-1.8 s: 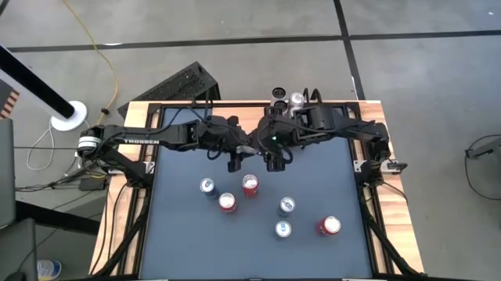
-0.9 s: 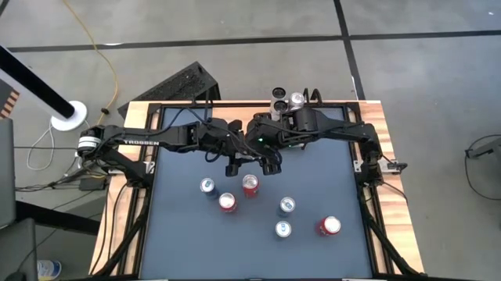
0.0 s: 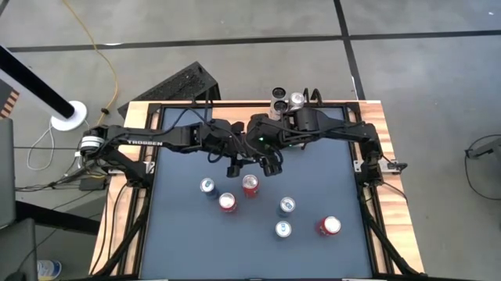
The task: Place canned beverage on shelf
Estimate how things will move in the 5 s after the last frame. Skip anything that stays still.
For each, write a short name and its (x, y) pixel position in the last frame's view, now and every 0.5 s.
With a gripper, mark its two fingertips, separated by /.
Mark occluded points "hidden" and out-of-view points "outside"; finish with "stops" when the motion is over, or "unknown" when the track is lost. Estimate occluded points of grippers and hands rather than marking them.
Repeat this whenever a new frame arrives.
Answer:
silver can with black lid: (252, 151) (252, 152) (252, 152) (253, 150) (262, 137) (270, 130) (276, 130) (280, 131) stops
robot's left gripper: (256, 148)/(256, 161) (257, 148)/(257, 162) (256, 148)/(256, 163) (254, 151)/(253, 167) (242, 149)/(243, 166) (219, 129)/(221, 147) (212, 126)/(215, 144) stops
robot's right gripper: (254, 158)/(250, 140) (256, 157)/(254, 142) (256, 156)/(254, 143) (257, 156)/(255, 143) (267, 143)/(266, 131) (273, 127)/(273, 116) (280, 129)/(280, 119) (280, 134)/(280, 124) stops

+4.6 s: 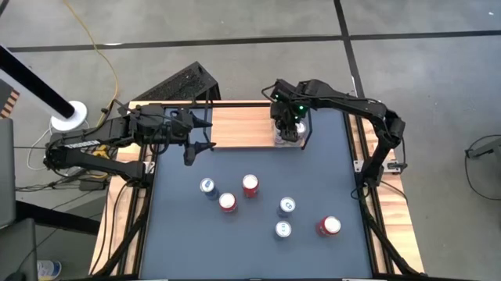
robot's left gripper: (212, 125)/(216, 142) (213, 124)/(216, 142) (212, 123)/(216, 140) (213, 125)/(216, 142) (222, 150)/(222, 167) (245, 160)/(246, 178) (254, 171)/(252, 189) (255, 173)/(252, 190) (255, 175)/(251, 191) (256, 170)/(254, 187) (220, 144)/(225, 163)
robot's right gripper: (281, 134)/(282, 123) (281, 133)/(283, 120) (285, 134)/(287, 120) (290, 122)/(293, 107) (312, 111)/(318, 96) (320, 120)/(325, 105) (319, 127)/(324, 111) (320, 128)/(324, 112) (321, 129)/(326, 113) (319, 130)/(324, 115) (281, 164)/(279, 145)

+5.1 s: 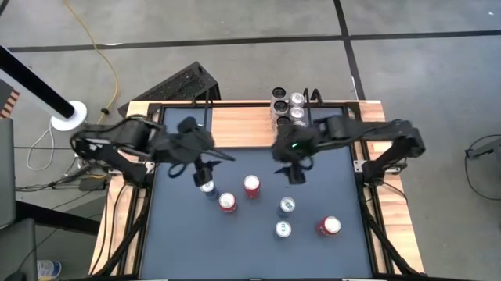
red soda can: (252, 187) (252, 187) hidden hidden hidden (253, 187) (249, 182) (244, 154) (249, 118) (258, 105) (263, 104)
robot's left gripper: (214, 141)/(221, 160) (199, 146)/(205, 165) (197, 151)/(203, 171) (195, 151)/(201, 170) (194, 151)/(201, 170) (193, 151)/(200, 170) (194, 151)/(200, 170) (194, 147)/(201, 167) (194, 145)/(201, 165) (193, 137)/(201, 157) (189, 131)/(197, 151)
robot's right gripper: (274, 171)/(271, 153) (261, 191)/(254, 175) (256, 195)/(245, 181) (255, 192)/(243, 180) (257, 191)/(245, 180) (257, 190)/(248, 180) (251, 186)/(248, 174) (243, 153)/(245, 141) (251, 114)/(255, 103) (255, 106)/(258, 95) (259, 104)/(261, 94)

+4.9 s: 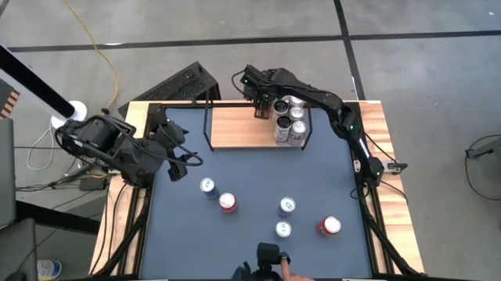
robot's left gripper: (190, 133)/(198, 152) (189, 128)/(197, 147) (190, 127)/(198, 146) (190, 127)/(198, 146) (190, 127)/(198, 146) (190, 127)/(198, 146) (190, 127)/(198, 146) (190, 127)/(198, 147) (190, 128)/(198, 147) (195, 124)/(203, 144) (209, 127)/(218, 142)

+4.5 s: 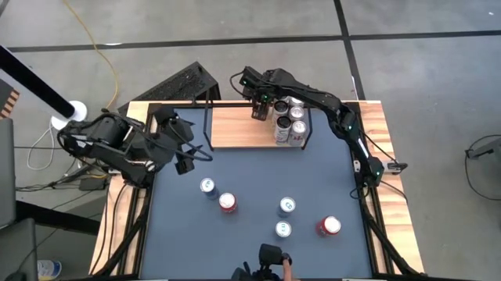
robot's left gripper: (195, 124)/(203, 144) (209, 127)/(218, 142) (222, 107)/(232, 122) (260, 112)/(265, 124) (220, 106)/(227, 116) (212, 139)/(212, 140) (216, 140)/(216, 141) stops

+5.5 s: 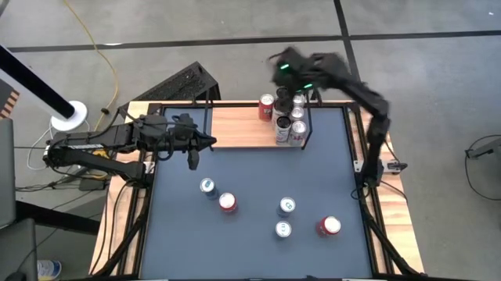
robot's left gripper: (216, 139)/(216, 139) (216, 135)/(217, 136) (217, 140)/(217, 140) (216, 139)/(217, 140) (216, 138)/(216, 139) (216, 140)/(217, 140) (216, 140)/(217, 140) (216, 138)/(216, 138) (216, 138)/(216, 138) (215, 129)/(215, 130) (214, 125)/(214, 126)
robot's right gripper: (277, 102)/(286, 83) (287, 82)/(298, 69) (271, 91)/(271, 91) (265, 102)/(265, 102) (264, 101)/(264, 101) (265, 99)/(265, 99) (264, 101)/(264, 101) (261, 100)/(261, 100) (268, 91)/(268, 91) (323, 104)/(323, 104) (343, 172)/(344, 171)

